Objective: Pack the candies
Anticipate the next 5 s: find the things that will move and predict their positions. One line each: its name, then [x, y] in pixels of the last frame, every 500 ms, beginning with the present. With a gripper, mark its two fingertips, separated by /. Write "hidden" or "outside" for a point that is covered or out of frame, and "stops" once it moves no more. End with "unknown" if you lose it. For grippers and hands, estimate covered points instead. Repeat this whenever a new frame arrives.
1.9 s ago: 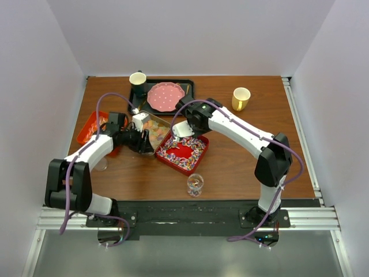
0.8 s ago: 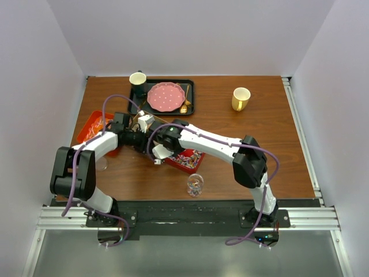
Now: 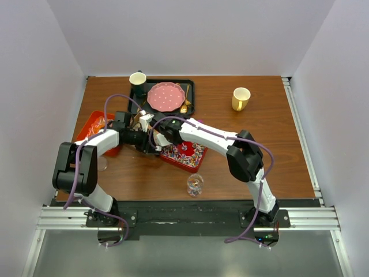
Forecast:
purple plastic scoop: [183, 134] hidden [196, 135] [194, 139] [193, 143] [192, 146] [192, 149] [190, 152] [189, 152] [190, 153] [193, 149]
robot's left gripper: [157, 150]/[160, 152] [157, 150]/[160, 152] [157, 150]/[160, 152] [157, 150]/[160, 152] [158, 151]/[161, 152] [160, 151]/[162, 152] [161, 152]/[163, 153] [162, 151]/[164, 152] [161, 146]/[163, 148] [153, 137]/[156, 138] [153, 137]/[155, 139]
robot's right gripper: [194, 128]/[191, 124] [197, 132]/[194, 128] [212, 129]/[210, 125] [213, 134]/[211, 129] [206, 139]/[205, 135] [203, 144]/[202, 140] [197, 152]/[197, 147] [196, 155]/[196, 151] [194, 156]/[194, 152] [195, 157]/[194, 153] [200, 153]/[200, 149]

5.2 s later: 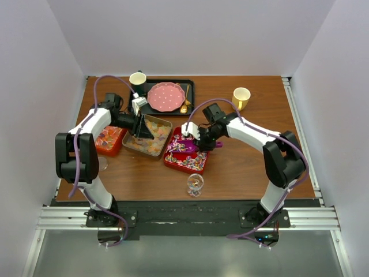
purple plastic scoop: [194, 146] [201, 145] [208, 144] [220, 154] [220, 164] [214, 167] hidden hidden hidden hidden hidden
red tray of swirl lollipops: [187, 151] [187, 151] [187, 151] [187, 151] [187, 151] [187, 151] [187, 151] [187, 151] [187, 151] [187, 151] [195, 152]
gold tin of gummy candies: [147, 136] [147, 136] [147, 136] [147, 136] [147, 136] [147, 136] [147, 136] [147, 136] [147, 136] [147, 136] [156, 140]
robot's left gripper: [152, 136]/[154, 137] [150, 137]/[152, 139] [149, 132]/[152, 134] [150, 128]/[153, 130] [150, 131]/[153, 133] [149, 129]/[153, 132] [150, 129]/[153, 131] [155, 131]/[158, 133] [154, 136]/[157, 138] [157, 138]/[159, 139] [175, 149]/[175, 149]
robot's right gripper: [200, 150]/[200, 146] [206, 148]/[206, 144] [214, 150]/[214, 145] [232, 158]/[230, 153] [231, 161]/[229, 155] [226, 161]/[223, 157] [222, 161]/[219, 156] [220, 158]/[217, 153] [222, 155]/[219, 151] [226, 145]/[223, 140] [247, 141]/[247, 135]

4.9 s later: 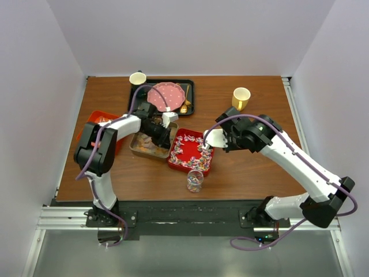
purple plastic scoop: hidden [238, 140] [229, 139] [202, 136] [201, 132] [200, 130] [197, 132] [190, 138] [191, 133] [188, 129] [183, 135]
red tray of swirl lollipops: [191, 152] [217, 155] [225, 156] stops
gold tin of gummy candies: [153, 140] [176, 143] [183, 144] stops
robot's left gripper: [171, 149]/[172, 149] [198, 148]/[198, 149] [187, 139]/[187, 139] [186, 137]/[186, 137] [164, 140]/[167, 143] [151, 156]/[159, 161] [158, 163]/[165, 166] [161, 161]/[168, 164] stops
robot's right gripper: [245, 140]/[244, 134] [252, 143]/[252, 137] [242, 141]/[242, 136] [212, 136]/[211, 131] [210, 136]/[208, 131] [207, 122]/[205, 118] [210, 122]/[207, 119] [198, 132]/[194, 129] [208, 122]/[204, 119] [202, 121]/[199, 118] [198, 128]/[194, 125]

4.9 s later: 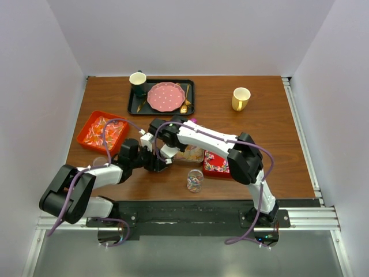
purple plastic scoop: [180, 137] [194, 130] [198, 133] [195, 134] [194, 136] [190, 140] [186, 142] [187, 144] [183, 144] [190, 142] [200, 140]
robot's left gripper: [161, 161]/[168, 164] [162, 161]/[169, 163] [163, 160]/[169, 163] [163, 160]/[169, 163] [164, 160]/[170, 163] [164, 159]/[170, 162] [164, 158]/[170, 160] [162, 157]/[168, 159] [155, 155]/[161, 157] [155, 151]/[162, 154] [151, 137]/[158, 141]
robot's right gripper: [196, 129]/[192, 126] [206, 121]/[202, 118] [209, 124]/[206, 121] [206, 125]/[203, 122] [204, 126]/[201, 123] [197, 134]/[194, 131] [192, 139]/[189, 136] [193, 148]/[191, 145] [189, 147]/[187, 143] [195, 148]/[194, 144] [204, 140]/[203, 135]

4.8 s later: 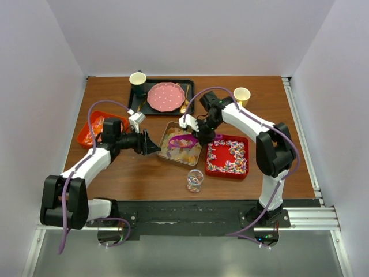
purple plastic scoop: [194, 140] [207, 140] [216, 147] [221, 156] [218, 159] [214, 158] [204, 146] [189, 134] [189, 125] [201, 125] [201, 131]
robot's left gripper: [155, 145]/[160, 148] [147, 133]/[154, 136] [143, 127]/[151, 130] [137, 125]/[146, 127] [135, 123]/[144, 125] [135, 121]/[144, 124] [144, 124]/[145, 124] [163, 131]/[163, 131] [157, 130]/[161, 133] [145, 155]/[154, 155] [151, 149]/[157, 148]
robot's right gripper: [200, 145]/[199, 141] [211, 140]/[210, 135] [230, 153]/[229, 148] [231, 154]/[229, 149] [229, 154]/[226, 149] [226, 151]/[223, 147] [222, 143]/[219, 138] [194, 135]/[193, 130] [199, 132]/[198, 127] [206, 126]/[205, 121] [211, 133]/[210, 128]

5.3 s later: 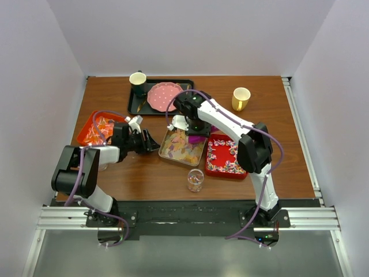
purple plastic scoop: [202, 134] [199, 138] [193, 139] [185, 139] [182, 139] [184, 139] [196, 138] [210, 150] [213, 159] [214, 156] [216, 153]
gold tin of gummy candies: [183, 145] [184, 143] [184, 140] [182, 137] stops
robot's left gripper: [153, 148]/[160, 147] [157, 149]/[163, 147] [159, 147]/[165, 146] [161, 148]/[166, 146] [156, 148]/[161, 147] [153, 143]/[157, 142] [149, 131]/[154, 132] [143, 127]/[149, 129] [140, 126]/[146, 127] [137, 124]/[145, 126] [133, 127]/[143, 127]
robot's right gripper: [209, 137]/[210, 132] [206, 141]/[207, 136] [199, 143]/[200, 139] [189, 143]/[190, 139] [188, 147]/[189, 144] [192, 145]/[193, 142] [200, 142]/[200, 138] [225, 147]/[223, 142] [229, 152]/[225, 147] [229, 146]/[225, 142] [230, 144]/[226, 140]

